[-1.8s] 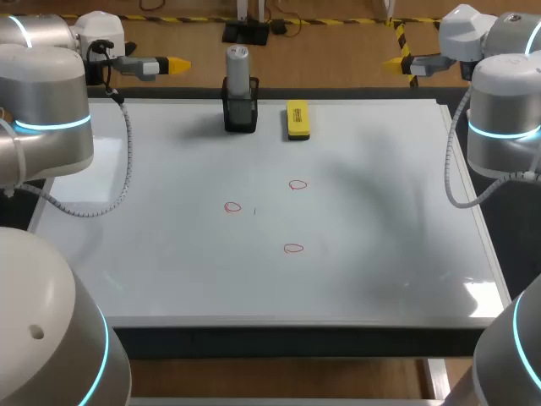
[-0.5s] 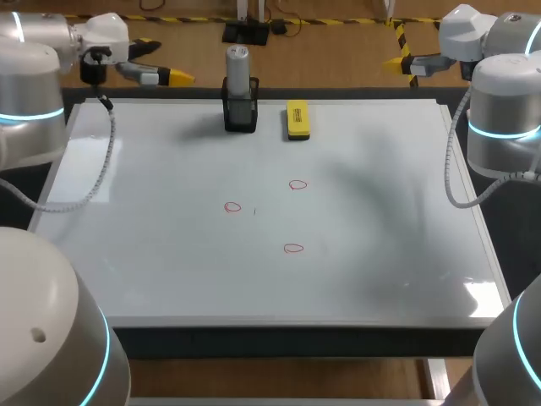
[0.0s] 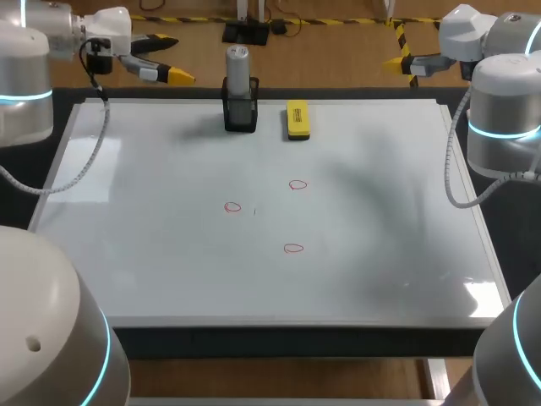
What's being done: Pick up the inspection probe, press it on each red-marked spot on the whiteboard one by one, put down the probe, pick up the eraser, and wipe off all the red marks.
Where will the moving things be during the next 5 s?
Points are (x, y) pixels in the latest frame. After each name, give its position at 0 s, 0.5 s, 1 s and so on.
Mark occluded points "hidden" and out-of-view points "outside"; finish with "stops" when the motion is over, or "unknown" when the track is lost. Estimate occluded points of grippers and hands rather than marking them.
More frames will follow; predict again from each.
gray inspection probe: (239, 87) (239, 87) (239, 87) (239, 87) (239, 87) (239, 84) (238, 75) (235, 62) (231, 45) (211, 34) (182, 46)
robot's left gripper: (185, 57) (202, 60) (221, 64) (238, 65) (249, 64) (250, 66) (247, 58) (245, 42) (242, 24) (222, 5) (188, 21)

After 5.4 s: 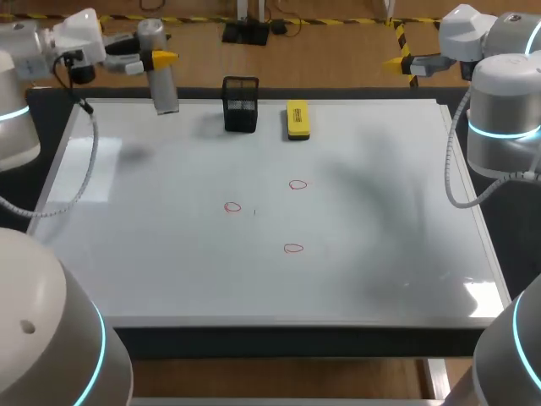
gray inspection probe: (159, 67) (153, 78) (149, 85) stops
robot's left gripper: (166, 45) (155, 62) stops
robot's right gripper: (410, 46) (410, 46) (410, 46) (387, 62) (355, 72) (332, 82) (330, 80) (320, 84) (312, 96) (307, 112) (303, 116)

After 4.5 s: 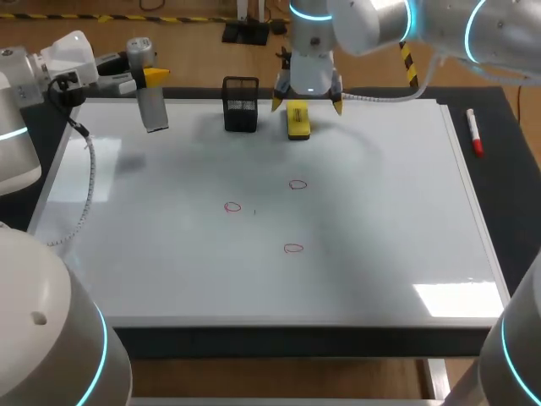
gray inspection probe: (148, 85) (148, 85) (148, 85) (148, 85) (148, 85) (148, 85) (150, 85) (154, 88) (158, 90) (177, 109) (200, 132)
yellow whiteboard eraser: (298, 120) (299, 120) (301, 120) (311, 113) (344, 117) (379, 131) (401, 140) stops
robot's left gripper: (154, 62) (154, 62) (154, 62) (154, 62) (154, 62) (154, 62) (154, 62) (154, 62) (161, 65) (196, 91) (222, 116)
robot's right gripper: (307, 112) (303, 116) (302, 119) (313, 112) (348, 116) (388, 132) (404, 141) stops

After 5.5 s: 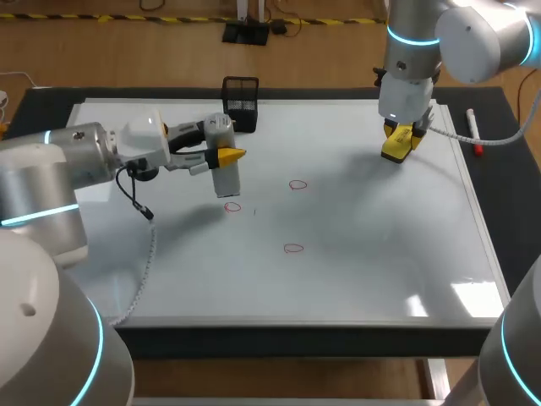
gray inspection probe: (223, 155) (223, 164) (225, 172) (226, 176) (226, 177) (226, 177) (212, 169) (194, 158) (160, 150) (132, 144) (130, 145)
robot's left gripper: (233, 136) (232, 147) (235, 152) (237, 157) (237, 158) (235, 159) (233, 156) (203, 138) (161, 120) (136, 122) (134, 123)

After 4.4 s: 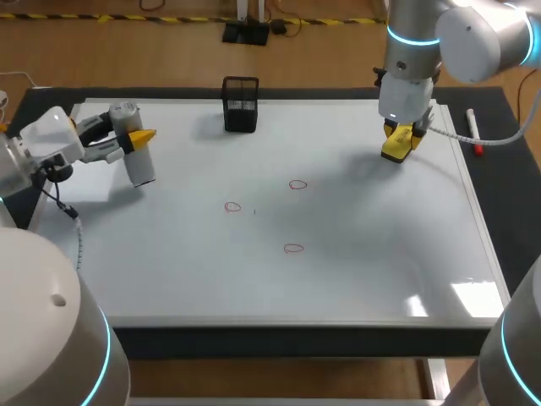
yellow whiteboard eraser: (402, 141) (393, 142) (374, 144) (317, 157) (269, 178) (233, 194) (222, 200) (223, 201) (228, 200) (241, 196) (260, 188)
robot's right gripper: (404, 141) (404, 141) (378, 143) (321, 154) (270, 178) (231, 194) (221, 200) (221, 202) (228, 201) (248, 196) (257, 184)

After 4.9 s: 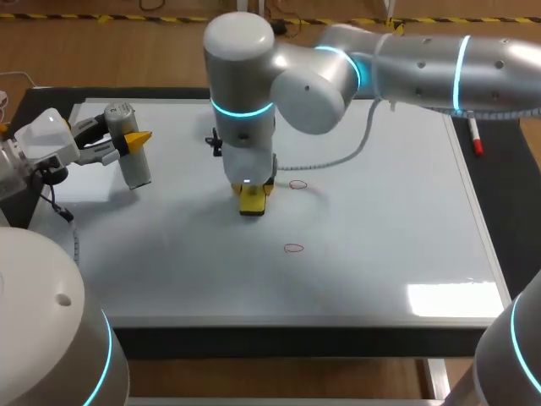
gray inspection probe: (128, 145) (128, 145) (128, 145) (128, 145) (128, 145) (153, 147) (193, 149) (236, 151) (269, 145) (291, 142) (298, 146)
yellow whiteboard eraser: (253, 192) (291, 172) (330, 151) (369, 140) (381, 142) (386, 142) stops
robot's left gripper: (134, 122) (134, 122) (134, 122) (134, 122) (134, 122) (149, 122) (199, 127) (247, 131) (281, 125) (303, 122) (309, 127)
robot's right gripper: (254, 191) (283, 160) (328, 145) (372, 140) (388, 142) stops

